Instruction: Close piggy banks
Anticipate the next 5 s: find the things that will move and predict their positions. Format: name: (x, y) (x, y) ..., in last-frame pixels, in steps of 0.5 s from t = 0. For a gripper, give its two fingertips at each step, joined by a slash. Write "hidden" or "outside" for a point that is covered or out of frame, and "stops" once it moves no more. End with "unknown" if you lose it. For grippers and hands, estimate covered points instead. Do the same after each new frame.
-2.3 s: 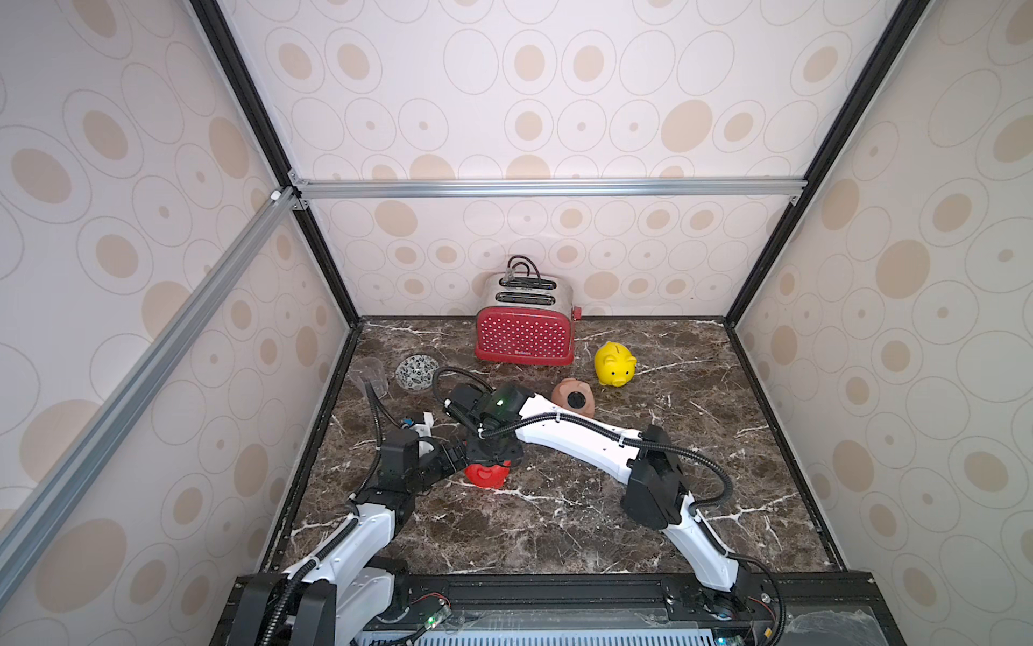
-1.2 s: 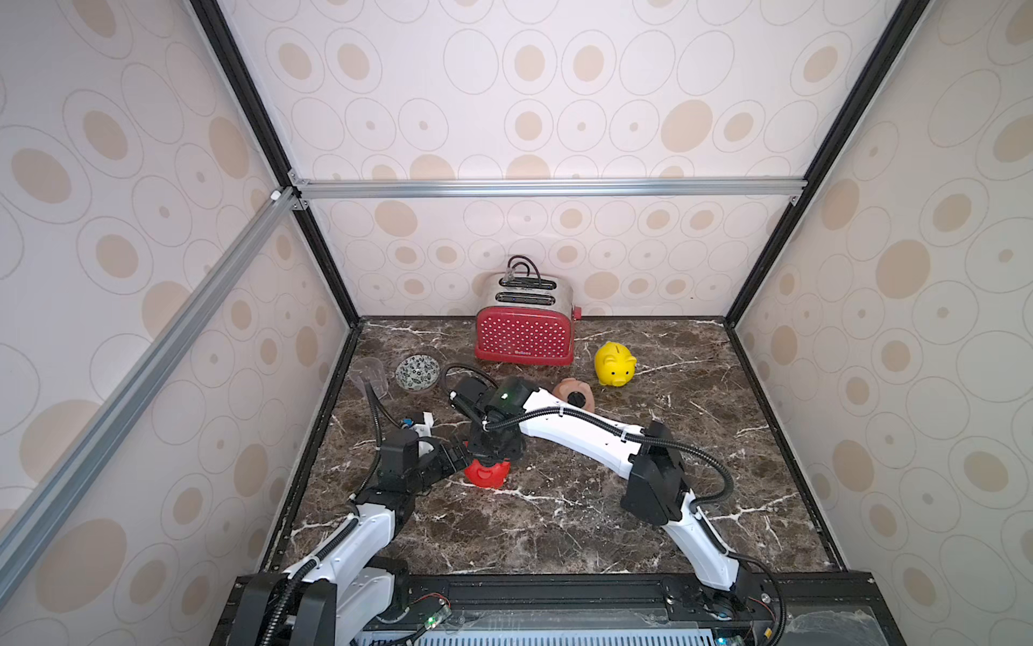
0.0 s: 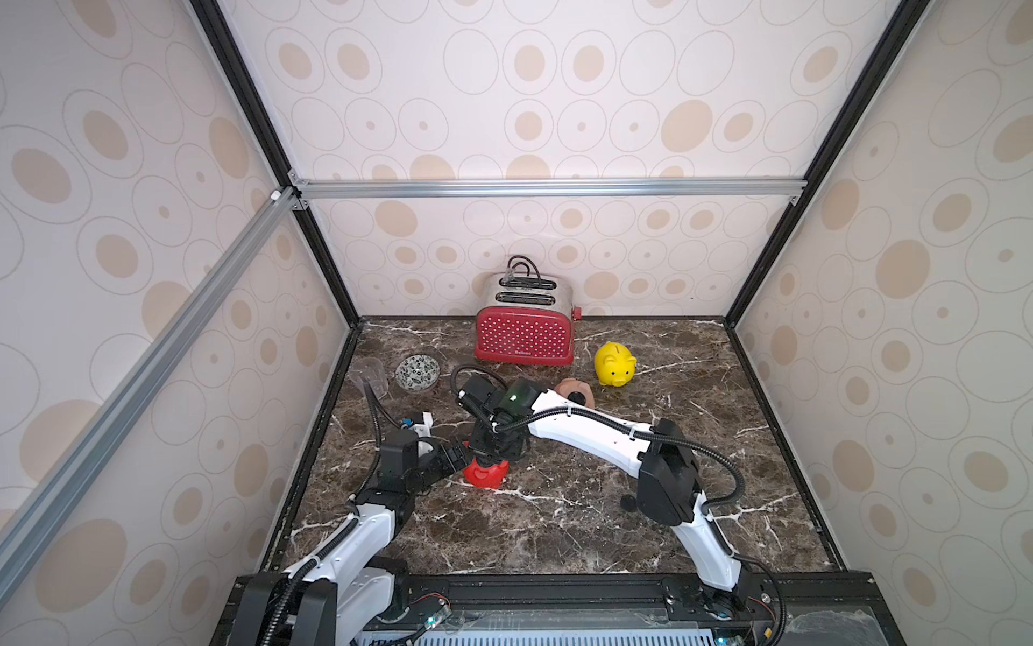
robot's left gripper: (452, 454)/(476, 441) (451, 455)/(476, 441) (449, 456)/(476, 442) (442, 445)/(471, 429) (442, 442)/(470, 427) (444, 444)/(472, 430) (451, 463)/(476, 448) (456, 474)/(479, 459) (455, 467)/(478, 452) (495, 425)/(523, 417) (565, 357)/(595, 350)
robot's right gripper: (485, 459)/(486, 459) (484, 458)/(488, 459) (482, 455)/(491, 458) (495, 431)/(513, 434) (567, 405)/(594, 405) (585, 401)/(617, 402) (527, 440)/(558, 432) (494, 459)/(525, 453) (497, 455)/(529, 448) (586, 393)/(621, 397) (636, 373)/(667, 391)

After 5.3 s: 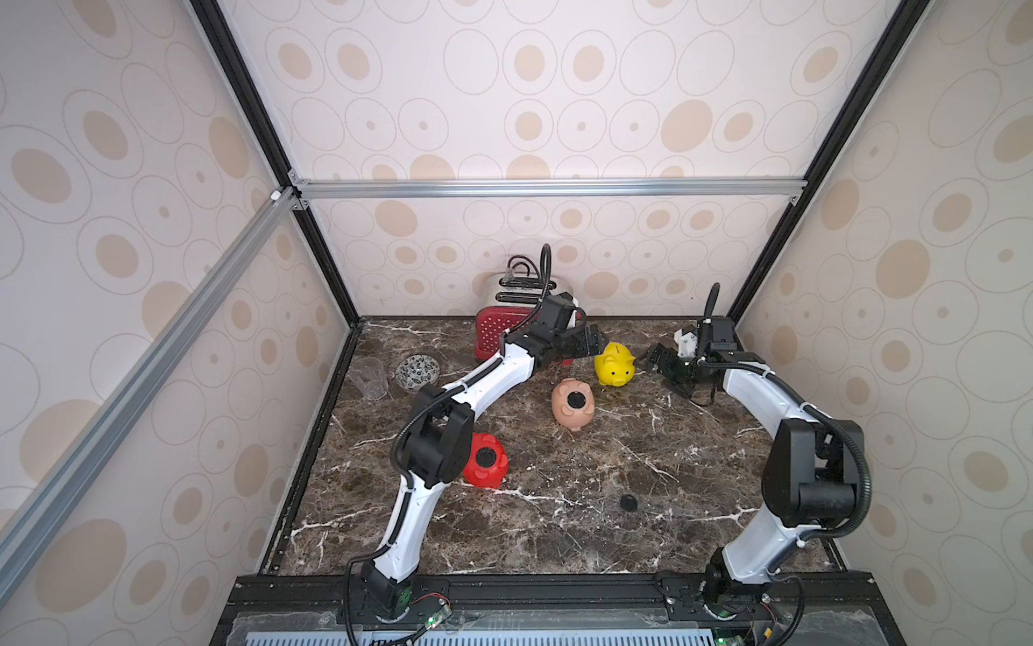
yellow piggy bank: (615, 363) (615, 363) (615, 363) (618, 365) (622, 374) (632, 382) (636, 384) (637, 385) (636, 385) (637, 390) (639, 409)
robot's left gripper: (579, 346)/(608, 340) (589, 357)/(619, 353) (595, 360)/(623, 353) (600, 360)/(626, 352) (604, 366)/(629, 358) (615, 382)/(641, 376) (619, 394)/(647, 390) (613, 387)/(647, 383) (615, 375)/(647, 370) (617, 376)/(645, 371) (622, 396)/(650, 392)
robot's right gripper: (635, 363)/(662, 383) (631, 349)/(649, 371) (624, 345)/(638, 368) (621, 343)/(630, 366) (628, 355)/(636, 379) (639, 370)/(647, 397) (640, 378)/(649, 406) (643, 366)/(655, 392) (637, 362)/(647, 388) (640, 365)/(647, 390) (648, 385)/(657, 412)

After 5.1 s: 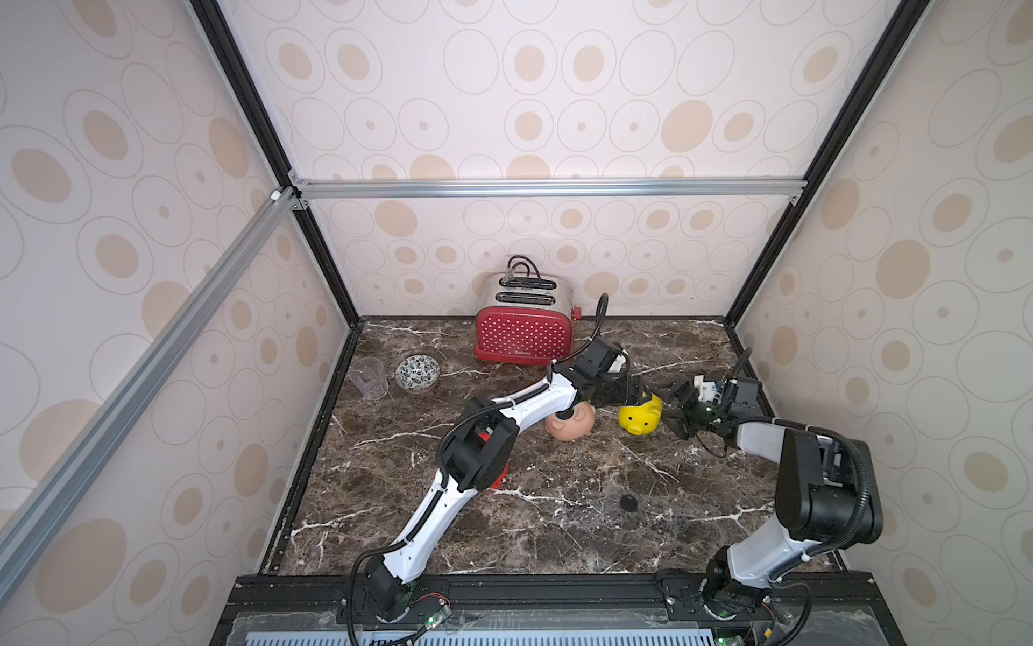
robot's right gripper: (649, 390)/(659, 417) (656, 401)/(668, 430) (668, 414)/(675, 444) (682, 416)/(686, 448) (673, 416)/(674, 445) (669, 414)/(670, 442) (666, 412)/(668, 440) (663, 410)/(664, 438) (661, 410)/(659, 438) stops

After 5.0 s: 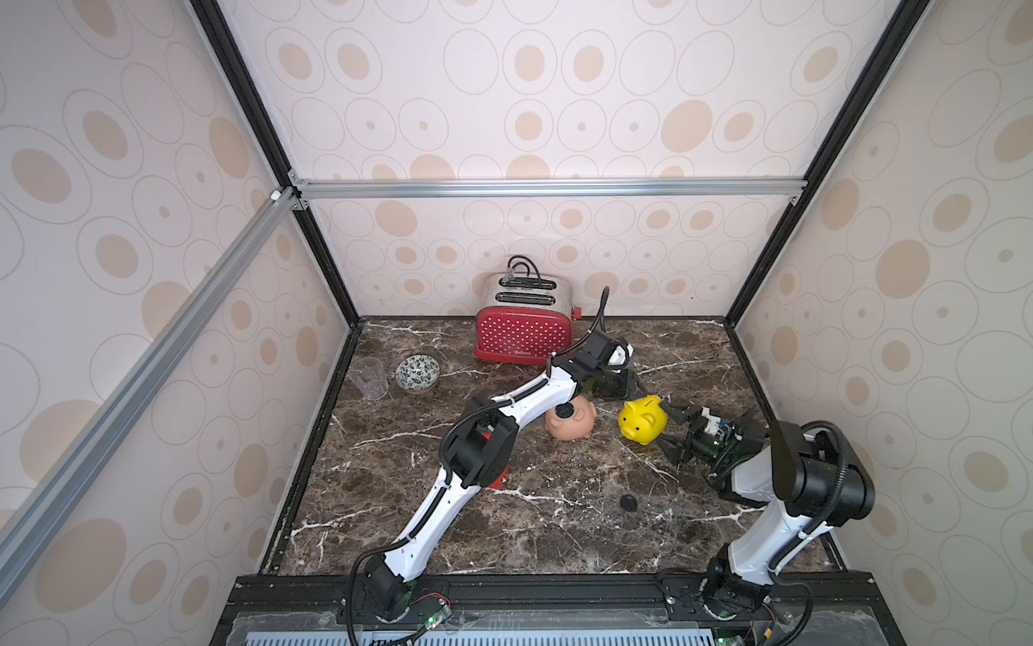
robot's left gripper: (634, 395)/(647, 394) (629, 391)/(642, 390) (625, 395)/(638, 394) (620, 396)/(634, 395) (615, 403)/(629, 402) (617, 400)/(637, 399) (615, 390)/(640, 389) (606, 382)/(631, 382) (615, 398)/(637, 402) stops
robot's right gripper: (660, 404)/(653, 434) (660, 402)/(656, 432) (659, 405)/(656, 435) (661, 401)/(658, 430) (663, 394)/(659, 423) (664, 391)/(662, 420) (664, 392)/(666, 421) (665, 402)/(676, 430) (665, 407)/(675, 434) (654, 407)/(663, 432) (650, 404)/(659, 429)

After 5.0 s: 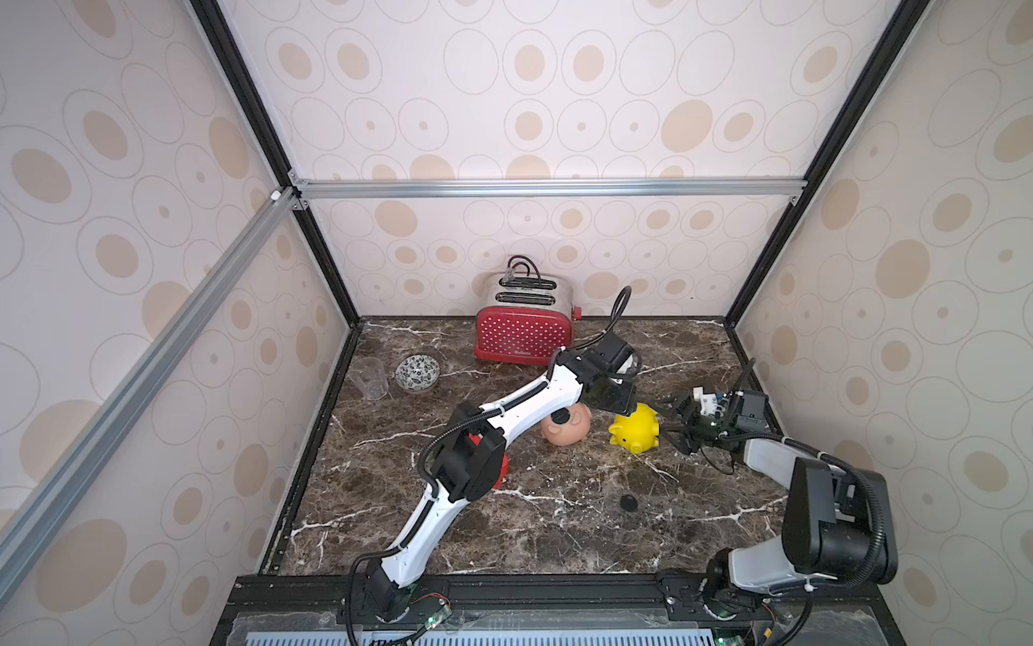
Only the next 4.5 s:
robot's right gripper: (650, 404)/(659, 429) (646, 405)/(655, 430) (641, 402)/(650, 427) (641, 397)/(648, 424) (639, 391)/(648, 417) (638, 393)/(653, 418) (638, 391)/(657, 417) (639, 386)/(659, 412) (628, 388)/(649, 411) (634, 381)/(656, 403)

